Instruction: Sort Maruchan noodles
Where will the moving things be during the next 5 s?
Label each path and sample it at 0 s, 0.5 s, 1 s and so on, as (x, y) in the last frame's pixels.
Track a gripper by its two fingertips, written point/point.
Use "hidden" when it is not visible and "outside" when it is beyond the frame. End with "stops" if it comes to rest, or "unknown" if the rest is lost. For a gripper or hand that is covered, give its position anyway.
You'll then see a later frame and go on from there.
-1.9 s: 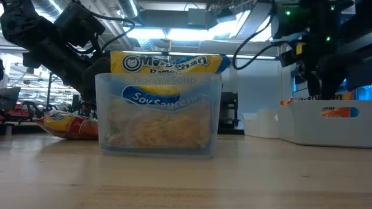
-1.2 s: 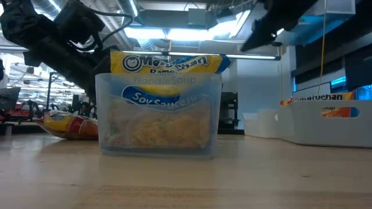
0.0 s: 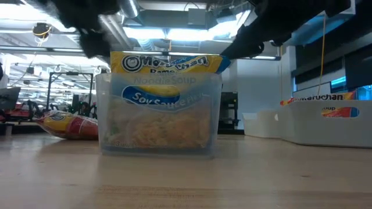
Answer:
robot's left gripper: (111, 54)/(101, 30) outside outside outside outside outside outside outside outside outside outside
robot's right gripper: (232, 41)/(221, 54) (216, 50)/(210, 53) (213, 54)/(208, 57) (211, 51)/(207, 55) (210, 49)/(206, 54) (206, 54)/(203, 59) (205, 62)/(203, 66) (205, 63)/(203, 66) (205, 63)/(203, 66) (206, 57)/(204, 60) (210, 33)/(206, 44)

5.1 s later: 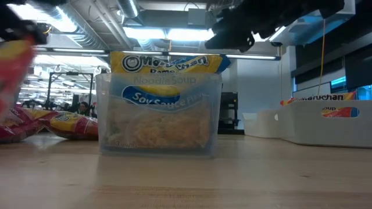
orange chicken ramen packet: (1, 82) (37, 62) (84, 38) (99, 40) (113, 32) (126, 21) (153, 17) (231, 41) (294, 63) (315, 85) (309, 107)
white plastic bin with handle slots: (329, 123) (329, 123) (329, 123) (329, 123) (329, 123) (329, 123) (329, 123) (329, 123) (329, 123) (324, 123) (315, 123)
robot's left gripper: outside (37, 39)/(37, 38) (85, 18)/(85, 18) (98, 24)/(98, 24) (101, 22)/(101, 22) (105, 21)/(103, 17) outside outside (131, 35)/(129, 29) stops
robot's right gripper: (210, 27)/(206, 41) outside/(186, 19) outside/(144, 6) outside/(125, 8) (103, 8)/(115, 28) (107, 14)/(111, 21) outside (225, 18)/(226, 21) (290, 48)/(289, 52) (310, 61)/(309, 65) (300, 93)/(300, 96)

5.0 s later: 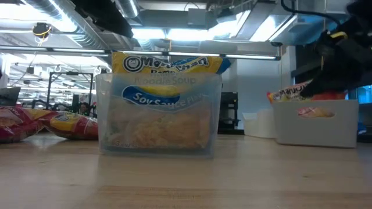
orange chicken ramen packet: (309, 107) (308, 114) (311, 115) stops
robot's left gripper: (134, 35)/(132, 30) (135, 34)/(132, 29) (135, 33)/(133, 28) (140, 30)/(138, 24) (150, 31)/(148, 21) (141, 26)/(133, 13) (128, 32)/(117, 21) (122, 28)/(108, 15) (125, 30)/(112, 18) (125, 30)/(112, 18) (130, 32)/(119, 20)
robot's right gripper: (300, 93)/(300, 96) (300, 102)/(300, 104) (305, 95)/(305, 99) (302, 32)/(295, 50) (285, 10)/(270, 39) outside outside outside outside outside outside

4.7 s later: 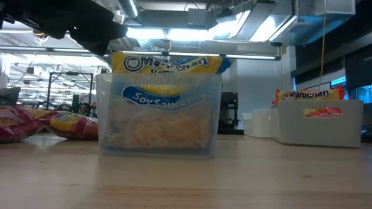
orange chicken ramen packet: hidden (370, 147) (350, 152) (345, 153) (345, 153) (345, 153) (346, 154) (348, 156) (348, 156) (346, 141) (334, 85)
robot's left gripper: (127, 30)/(114, 18) (131, 25)/(121, 11) (136, 4)/outside (221, 19)/(221, 5) (326, 7)/outside outside outside outside outside outside (210, 1)/outside
robot's right gripper: outside outside (358, 85)/(335, 101) (333, 95)/(322, 112) (344, 110)/(335, 129) (341, 105)/(336, 127) (346, 115)/(338, 145) outside/(361, 155) outside/(362, 145) (371, 131)/(370, 132) (341, 63)/(341, 63)

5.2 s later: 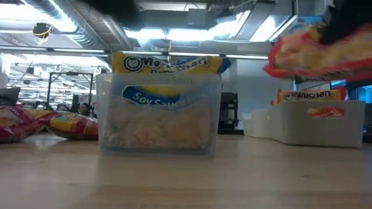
orange chicken ramen packet: (325, 53) (315, 51) (323, 65) (320, 87) (312, 97) (318, 106) (326, 110) stops
robot's left gripper: (142, 26)/(118, 11) (107, 11)/outside (135, 38)/(130, 32) (139, 39)/(135, 33) (135, 33)/(129, 24) (136, 32)/(129, 23) (140, 30)/(137, 21) (152, 46)/(152, 39) (126, 94)/(130, 88) (58, 103)/(70, 98) (89, 113)/(100, 107)
robot's right gripper: (319, 40)/(319, 40) (308, 41)/(308, 41) (315, 57)/(315, 57) (309, 77)/(309, 77) (303, 92)/(303, 92) (311, 100)/(311, 100) (327, 83)/(318, 84) (262, 51)/(258, 61) (219, 74)/(221, 73) (214, 81)/(217, 80) (214, 88)/(215, 86)

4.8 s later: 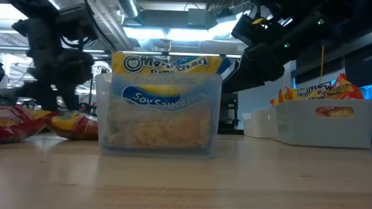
dark red ramen packet: (77, 125) (91, 125) (99, 125) (99, 125) (101, 124) (107, 123) (111, 122) hidden hidden hidden (156, 65)
robot's left gripper: (59, 119)/(72, 111) (88, 112)/(98, 105) (66, 114)/(78, 107) (71, 118)/(86, 109) (88, 123)/(104, 112) (98, 130)/(109, 122) (105, 127)/(108, 125) (111, 123)/(111, 122) (120, 101)/(120, 101) (139, 68)/(139, 68) (148, 62)/(147, 62)
robot's right gripper: (214, 89)/(215, 87) (213, 86)/(214, 85) (212, 86)/(214, 85) (213, 86)/(213, 85) (213, 86)/(213, 84) (213, 85)/(213, 84) (212, 85)/(213, 84) (210, 81)/(211, 81) (195, 58)/(202, 60) (180, 40)/(186, 52) (154, 48)/(160, 61)

